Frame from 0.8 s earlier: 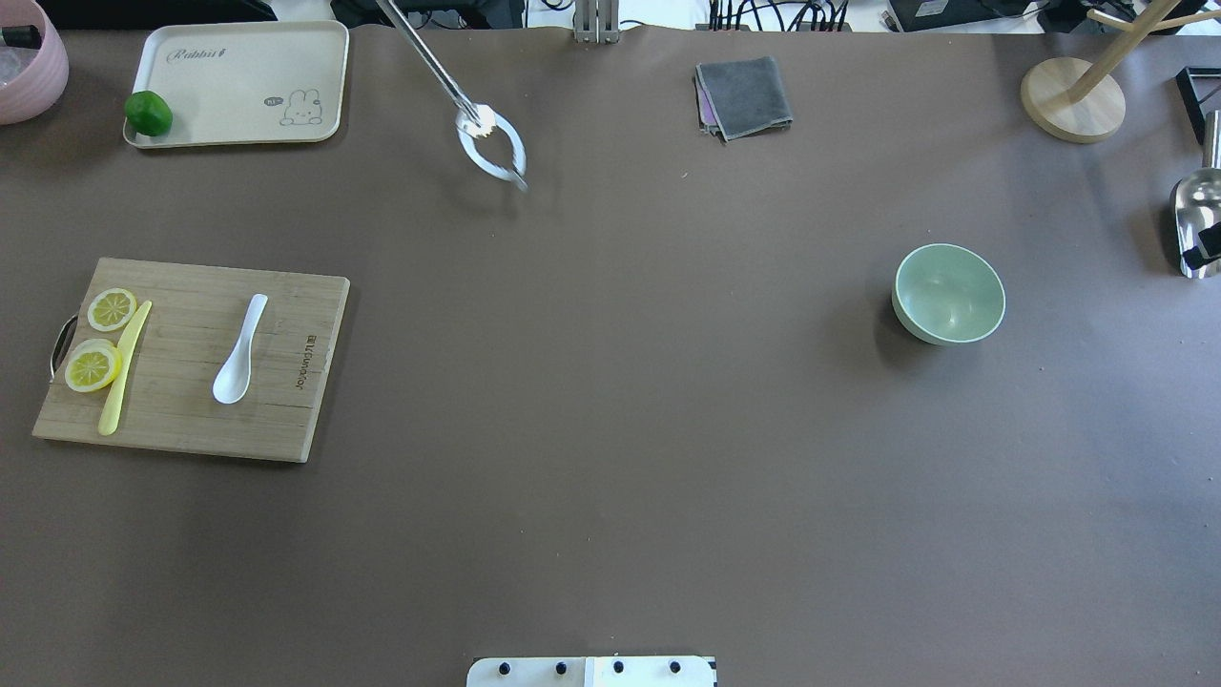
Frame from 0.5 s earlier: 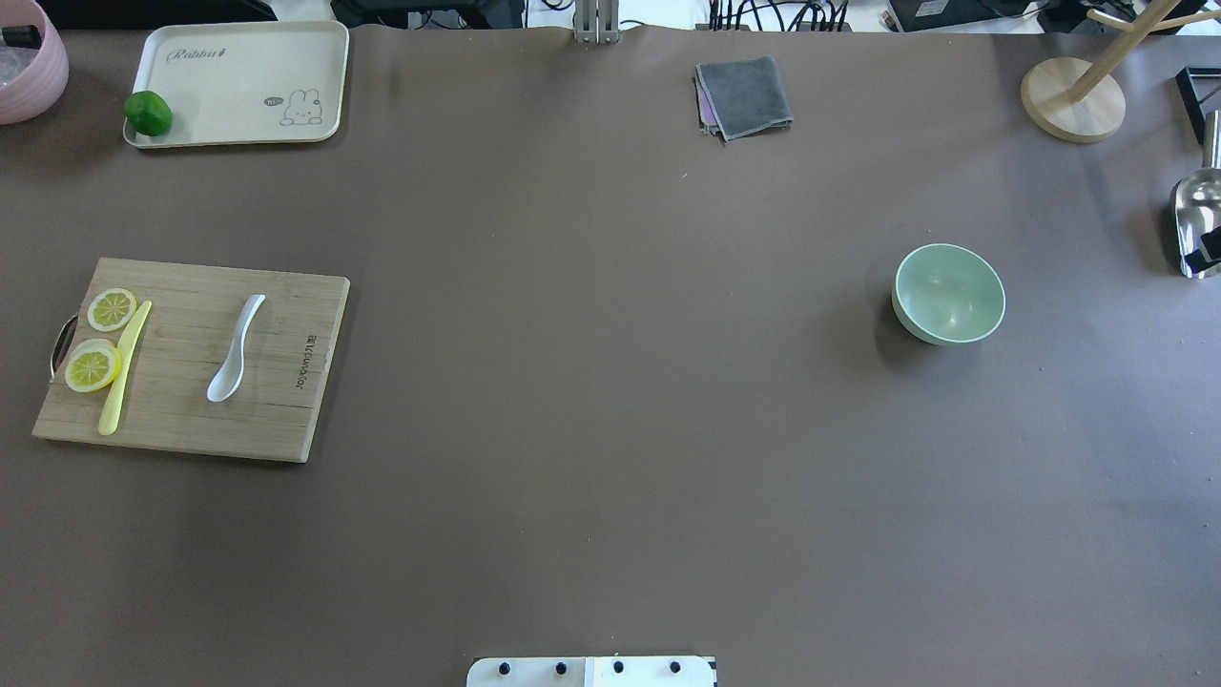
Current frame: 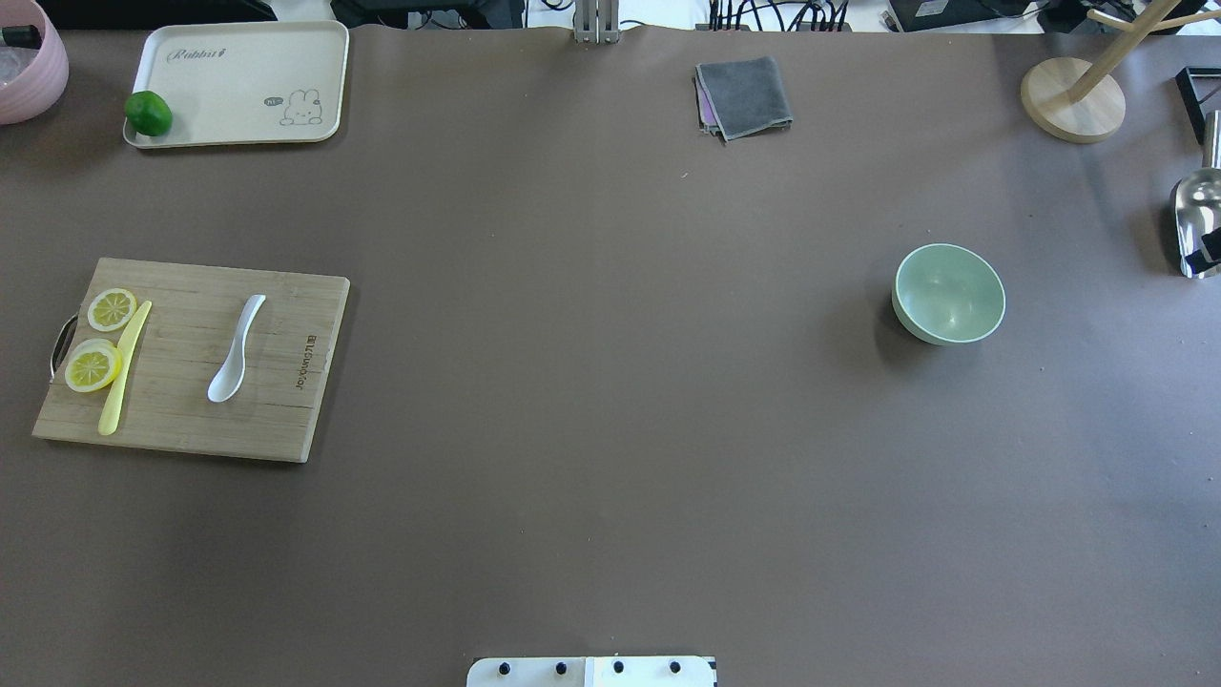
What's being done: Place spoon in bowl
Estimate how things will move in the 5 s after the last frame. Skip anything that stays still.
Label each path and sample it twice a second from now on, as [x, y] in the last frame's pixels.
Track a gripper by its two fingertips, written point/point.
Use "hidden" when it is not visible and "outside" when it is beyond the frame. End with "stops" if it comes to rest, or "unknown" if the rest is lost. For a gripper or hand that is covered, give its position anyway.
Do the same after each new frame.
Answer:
white ceramic spoon: [237, 355] [237, 355] [237, 355] [237, 355] [237, 355] [237, 355] [237, 355] [237, 355] [237, 355] [321, 352] [419, 348]
pale green bowl: [948, 294] [948, 294] [948, 294] [948, 294] [948, 294] [948, 294] [914, 287] [797, 283] [691, 321] [641, 353] [599, 384]
robot's left gripper: outside outside outside [30, 272]/[99, 273] [121, 288]/[191, 288] [133, 291]/[202, 293] [150, 315]/[215, 318] [191, 328]/[248, 334] [218, 336]/[252, 341] [274, 323]/[286, 324] [411, 310]/[423, 309]
robot's right gripper: [1188, 273]/outside [1173, 277]/outside [1131, 281]/[1199, 271] [1037, 288]/[1101, 286] [990, 283]/[1051, 282] [972, 297]/[1027, 295] [961, 301]/[970, 301] [841, 295]/[844, 296] [729, 339]/[731, 339] [668, 380]/[671, 380] [631, 399]/[642, 401]

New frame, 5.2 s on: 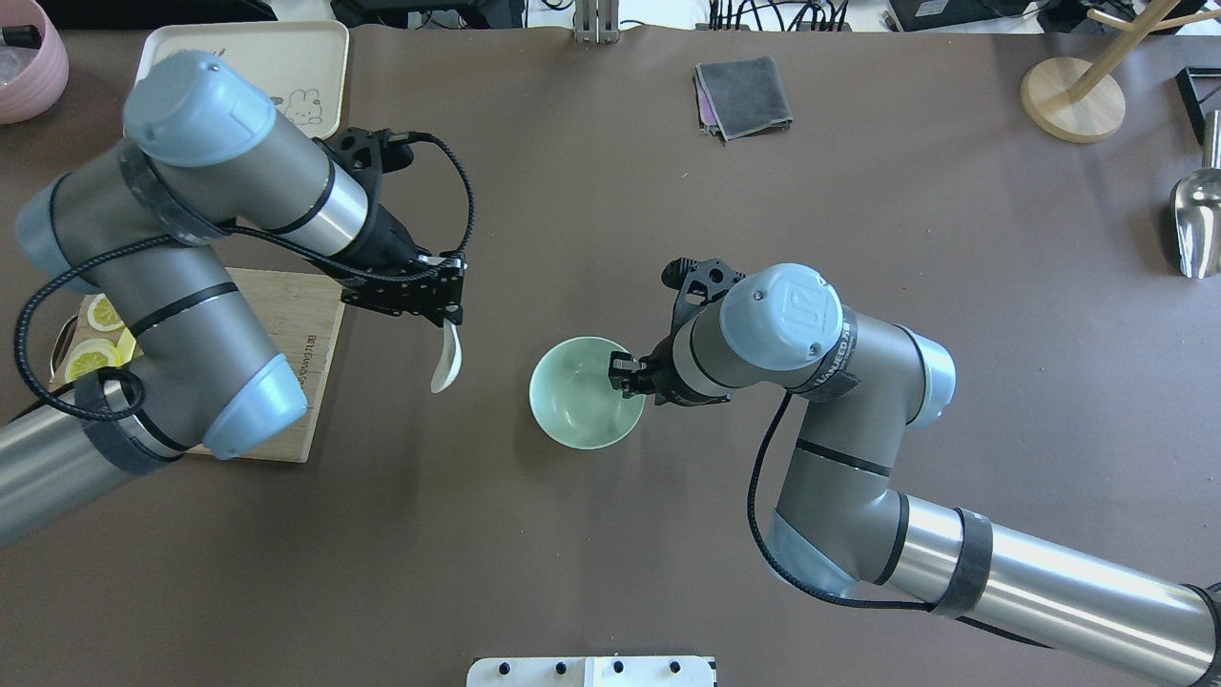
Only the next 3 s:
white ceramic spoon: [448, 347] [550, 380] [586, 383] stops
robot's left gripper: [456, 324]/[468, 322] [554, 367]/[566, 365] [485, 332]/[548, 322] [253, 265]/[317, 270] outside/[22, 257] outside outside
robot's right gripper: [632, 383]/[664, 390] [751, 315]/[818, 330] [806, 296]/[872, 312] [895, 277]/[961, 287] [1073, 267]/[1138, 265] outside outside

